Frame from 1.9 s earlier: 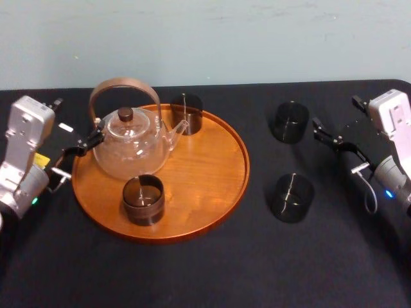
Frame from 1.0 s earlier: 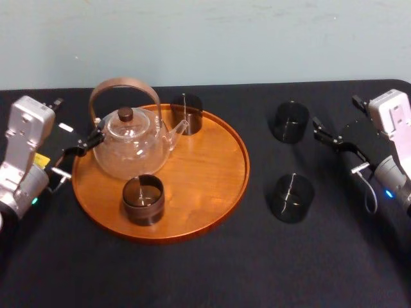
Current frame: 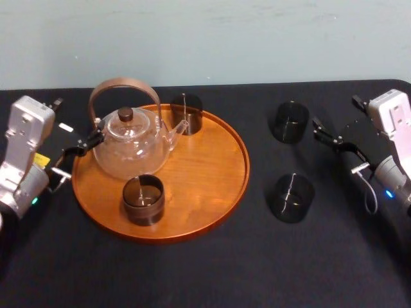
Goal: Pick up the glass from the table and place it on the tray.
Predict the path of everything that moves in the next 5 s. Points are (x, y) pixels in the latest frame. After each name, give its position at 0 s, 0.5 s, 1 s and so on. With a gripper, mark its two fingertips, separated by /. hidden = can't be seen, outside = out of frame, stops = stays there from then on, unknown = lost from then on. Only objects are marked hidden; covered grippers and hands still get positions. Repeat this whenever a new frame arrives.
robot's right gripper: (317, 122)/(354, 103) (325, 130)/(361, 111) (327, 154)/(364, 132) (325, 187)/(362, 163) (309, 206)/(344, 179) (301, 211)/(334, 186) (291, 216)/(323, 191) (288, 217)/(319, 192) (283, 213)/(313, 189) (273, 207)/(302, 183) (270, 206)/(299, 182)

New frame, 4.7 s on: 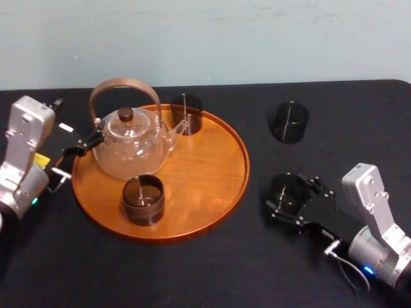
smoky glass cup: (287, 197) (287, 197) (279, 192) (261, 181) (242, 171) (222, 167) (200, 173) (196, 183) (194, 186) (193, 189) (193, 191)
robot's right gripper: (270, 205)/(299, 182) (271, 205)/(299, 182) (271, 204)/(298, 183) (263, 196)/(290, 173) (236, 178)/(263, 152) (206, 175)/(232, 147) (185, 184)/(211, 156) (182, 193)/(206, 164) (181, 196)/(205, 168) (179, 198)/(202, 170) (178, 199)/(204, 169)

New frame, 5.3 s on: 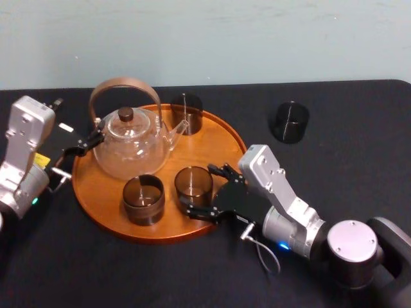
smoky glass cup: (290, 122) (290, 122) (290, 122) (290, 122) (290, 122) (290, 122) (290, 122) (291, 122) (291, 122) (294, 121) (299, 119)
robot's right gripper: (183, 201)/(209, 171) (205, 212)/(231, 182) (272, 185)/(302, 161) (311, 149)/(346, 132) (303, 138)/(336, 123) (293, 136)/(325, 121) (289, 128)/(320, 113) (282, 121)/(313, 107) (278, 119)/(309, 105) (282, 117)/(305, 107) (290, 114)/(299, 110)

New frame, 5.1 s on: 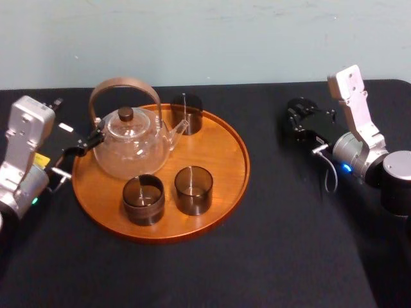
robot's right gripper: (292, 114)/(298, 111) (291, 114)/(299, 110) (282, 117)/(306, 107) (297, 119)/(329, 107) (300, 121)/(331, 111) (295, 125)/(325, 117) (294, 125)/(323, 117) (289, 121)/(318, 113) (288, 117)/(316, 111) stops

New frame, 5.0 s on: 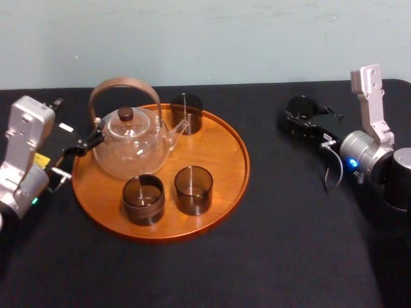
smoky glass cup: (301, 117) (301, 112) (289, 107) (263, 109) (238, 115) (224, 124) (220, 129) (217, 134) (216, 137) stops
robot's right gripper: (288, 116)/(314, 110) (290, 113)/(316, 107) (276, 106)/(303, 98) (248, 111)/(274, 100) (222, 120)/(247, 108) (211, 126)/(236, 114) (207, 131)/(231, 119) (204, 136)/(229, 125) (203, 139)/(227, 127) (202, 139)/(229, 126) (204, 142)/(231, 130)

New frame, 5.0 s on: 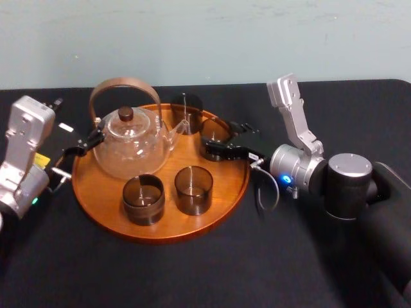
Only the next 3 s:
robot's right gripper: (204, 142)/(231, 130) (211, 155)/(238, 142) (237, 153)/(264, 140) (278, 135)/(308, 123) (295, 124)/(329, 111) (294, 125)/(328, 111) (301, 124)/(335, 108)

